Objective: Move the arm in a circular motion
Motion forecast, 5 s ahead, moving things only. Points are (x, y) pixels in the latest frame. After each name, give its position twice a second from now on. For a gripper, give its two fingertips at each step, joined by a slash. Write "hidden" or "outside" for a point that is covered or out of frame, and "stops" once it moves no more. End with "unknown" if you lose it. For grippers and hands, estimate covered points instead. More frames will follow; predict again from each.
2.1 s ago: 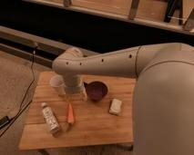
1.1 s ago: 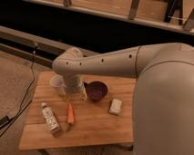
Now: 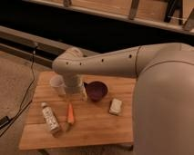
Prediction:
robot's right gripper: (67, 104)/(86, 101) (67, 104)/(86, 101) (67, 104)/(86, 101) (67, 104)/(86, 101) (67, 104)/(86, 102) (72, 106)/(91, 104) (82, 103)/(101, 103) (94, 92)/(112, 93) (91, 81)/(110, 81) (79, 76)/(97, 75) (68, 81)/(86, 77)

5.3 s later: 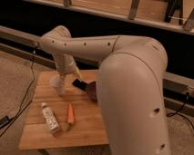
robot's right gripper: (64, 87)/(81, 83) (67, 100)/(85, 94) (80, 104)/(98, 101) (93, 97)/(111, 96) (99, 86)/(117, 86) (92, 77)/(109, 77) (80, 75)/(97, 74) (67, 80)/(84, 77) (60, 91)/(77, 85) (65, 104)/(81, 97) (75, 111)/(92, 104)

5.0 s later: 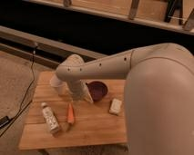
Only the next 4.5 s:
robot's right gripper: (75, 111)/(92, 104) (87, 110)/(105, 105) (98, 102)/(116, 100) (97, 85)/(114, 84) (84, 79)/(100, 77) (68, 85)/(84, 80) (66, 95)/(82, 89) (75, 105)/(91, 99) (77, 106)/(94, 100) (77, 106)/(94, 100)

